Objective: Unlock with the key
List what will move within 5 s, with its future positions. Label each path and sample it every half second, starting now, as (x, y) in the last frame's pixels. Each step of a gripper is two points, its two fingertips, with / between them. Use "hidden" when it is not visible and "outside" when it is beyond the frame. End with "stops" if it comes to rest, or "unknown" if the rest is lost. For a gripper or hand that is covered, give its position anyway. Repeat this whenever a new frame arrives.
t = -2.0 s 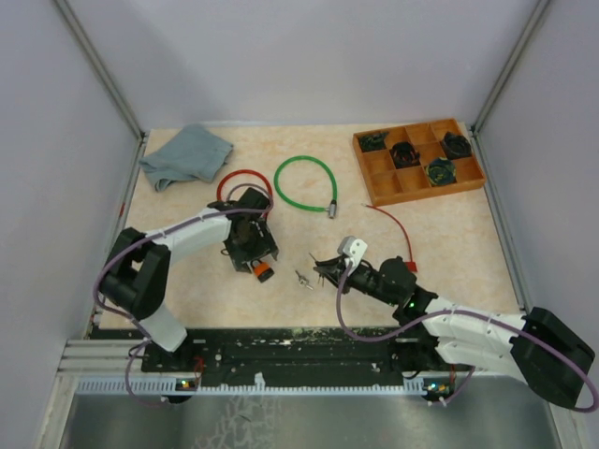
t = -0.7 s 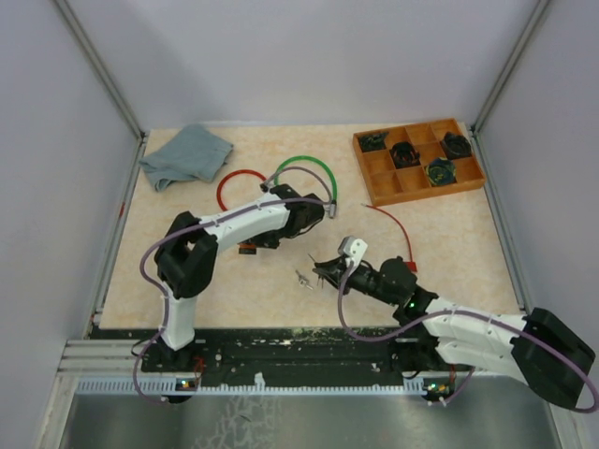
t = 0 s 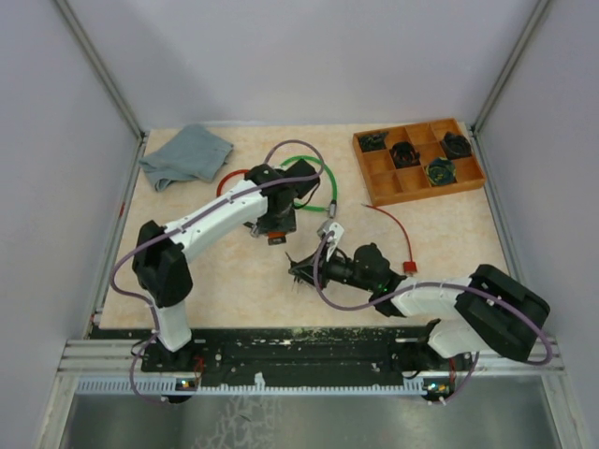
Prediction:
orange padlock: (276, 234) (284, 230) (285, 229) (288, 229) (289, 230) (291, 230) (292, 231) (294, 232) (294, 232) (294, 232) (289, 237)
black-headed keys on a ring: (293, 269) (290, 265) (290, 259) (292, 258) (293, 259) (295, 258) (298, 259) (301, 259) (302, 259) (304, 258) (308, 258)
robot's left gripper: (267, 233)/(282, 232) (277, 229)/(292, 227) (278, 228)/(293, 226) (280, 228)/(295, 226) (280, 230)/(295, 228) (282, 231)/(297, 228) (284, 235)/(299, 232) (290, 233)/(304, 229) (289, 233)/(303, 228) stops
robot's right gripper: (289, 269)/(290, 268) (283, 266)/(284, 265) (285, 258)/(286, 258) (287, 257)/(287, 257) (286, 258)/(287, 257) (290, 258)/(290, 257) (290, 261)/(290, 261) (297, 257)/(297, 257) stops

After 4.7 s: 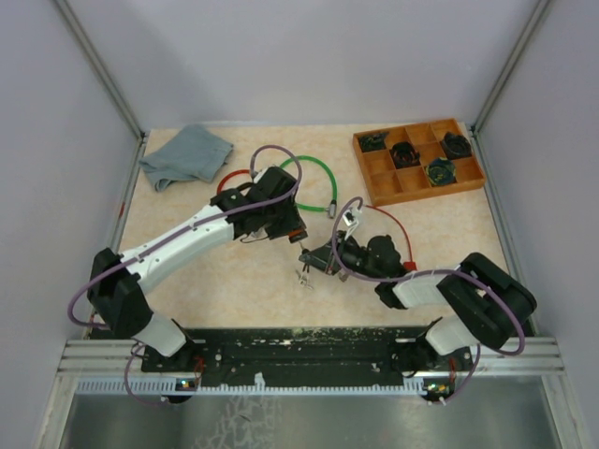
orange padlock: (295, 232) (286, 239) (278, 247) (270, 251) (268, 253) (268, 254) (269, 254) (270, 244) (267, 228) (262, 227) (257, 258)
black-headed keys on a ring: (305, 258) (310, 258) (312, 259) (302, 268) (299, 270) (298, 270) (295, 269) (295, 256) (291, 250) (295, 246) (302, 252)
robot's left gripper: (290, 234)/(304, 229) (283, 238)/(298, 234) (268, 249)/(283, 245) (261, 255)/(275, 250) (262, 258)/(276, 252) (262, 258)/(276, 253) (264, 260)/(278, 253) (264, 246)/(278, 238) (260, 232)/(272, 223) (255, 228)/(267, 219) (250, 265)/(262, 259)
robot's right gripper: (301, 254)/(301, 254) (301, 260)/(301, 260) (311, 259)/(312, 258) (301, 268)/(302, 267) (293, 273)/(294, 272) (297, 272)/(298, 271) (298, 265)/(298, 264) (295, 248)/(296, 247) (286, 243)/(286, 242) (299, 239)/(299, 238) (301, 242)/(302, 241)

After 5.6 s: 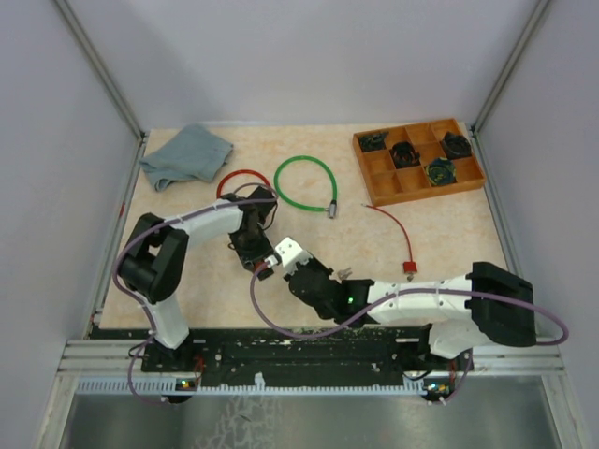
black-headed keys on a ring: hidden hidden hidden hidden hidden hidden (286, 228) (293, 231) (297, 236) (300, 242) (302, 248)
robot's left gripper: (256, 271)/(268, 265) (255, 266)/(273, 255) (258, 247)/(276, 239) (280, 245)/(292, 237) (289, 247)/(295, 242) (293, 244)/(293, 244) (286, 219)/(286, 219) (292, 218)/(292, 218) (299, 223)/(299, 223) (303, 231)/(303, 231) (304, 233)/(304, 233)
robot's right gripper: (303, 258)/(304, 257) (304, 266)/(305, 265) (305, 264)/(306, 263) (300, 256)/(301, 255) (297, 255)/(298, 254) (294, 253)/(295, 252) (291, 255)/(291, 254) (298, 252)/(312, 236) (301, 248)/(308, 229) (301, 245)/(303, 232) (300, 239)/(300, 238)

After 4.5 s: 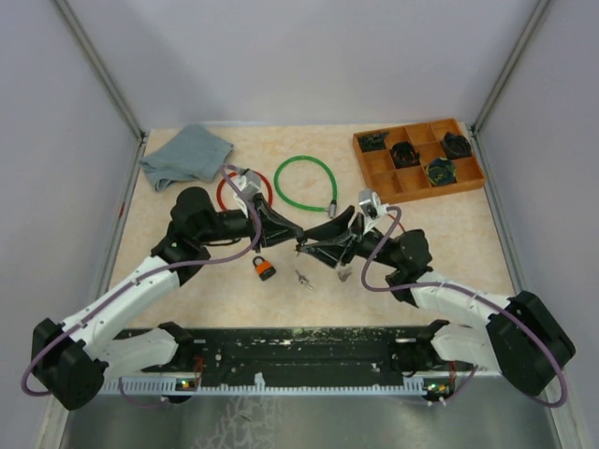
orange padlock: (264, 268) (264, 268) (264, 268) (264, 268) (264, 268) (264, 268) (266, 269) (266, 246) (262, 237) stops
black-headed keys on a ring: (300, 242) (302, 249) (306, 255) (312, 261) (317, 260) (317, 260) (313, 265) (298, 268) (287, 264) (281, 260) (279, 259)
robot's left gripper: (303, 232)/(303, 232) (304, 233)/(304, 233) (278, 229)/(298, 233) (262, 254)/(290, 247) (247, 268)/(276, 258) (254, 271)/(275, 263) (263, 272)/(271, 268) (265, 246)/(277, 239) (256, 239)/(268, 232) stops
robot's right gripper: (301, 245)/(302, 232) (300, 239)/(300, 238) (303, 244)/(303, 244) (310, 257)/(310, 256) (314, 254)/(314, 253) (314, 253)/(315, 253) (312, 258)/(312, 258) (296, 266)/(296, 266) (286, 259)/(287, 258) (279, 253)/(279, 253) (276, 255)/(276, 255)

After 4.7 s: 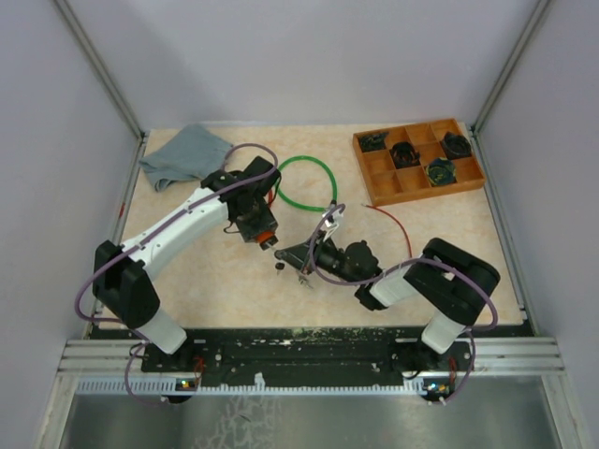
orange padlock: (265, 238) (266, 236) (266, 235) (267, 234) (267, 234) (268, 235) (271, 238) (274, 241) (278, 242) (283, 234) (285, 224)
black-headed keys on a ring: (279, 259) (280, 259) (281, 259) (282, 259) (282, 259) (283, 259) (283, 260) (284, 261) (287, 259) (292, 253) (295, 245)
robot's left gripper: (259, 239)/(271, 232) (257, 236)/(270, 229) (258, 236)/(270, 229) (261, 236)/(273, 229) (262, 237)/(274, 230) (263, 237)/(275, 229) (264, 241)/(276, 234) (267, 244)/(278, 236) (275, 243)/(286, 235) (280, 237)/(291, 229) (284, 215)/(292, 214)
robot's right gripper: (277, 252)/(277, 252) (276, 255)/(276, 255) (280, 254)/(280, 254) (280, 253)/(281, 253) (283, 250)/(284, 250) (282, 252)/(282, 252) (282, 253)/(282, 253) (282, 255)/(282, 255) (286, 250)/(286, 250) (290, 245)/(290, 245) (291, 231)/(291, 231)

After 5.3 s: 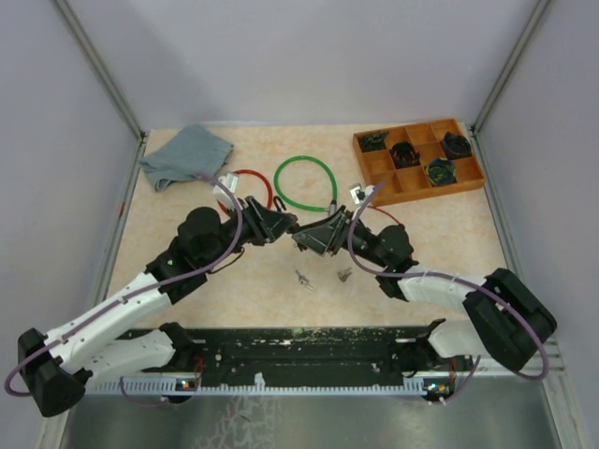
orange padlock: (285, 217) (287, 229) (290, 233) (306, 233) (344, 234) (372, 243) (383, 246) (387, 246) hidden hidden hidden
black-headed keys on a ring: (298, 239) (296, 251) (301, 252) (315, 254) (347, 257) (372, 265) (381, 263) (384, 268) stops
robot's left gripper: (287, 217)/(295, 217) (285, 232)/(295, 228) (291, 233)/(300, 229) (271, 233)/(290, 225) (225, 217)/(256, 213) (210, 217)/(243, 213) (209, 219)/(241, 214) (213, 220)/(242, 214) (216, 229)/(244, 223) stops
robot's right gripper: (293, 233)/(296, 228) (293, 241)/(303, 229) (290, 238)/(297, 231) (306, 231)/(310, 228) (352, 234)/(357, 234) (374, 244)/(378, 246) (384, 244)/(392, 249) (373, 234)/(390, 239) (339, 257)/(360, 253) (339, 269)/(360, 264) (339, 270)/(358, 265)

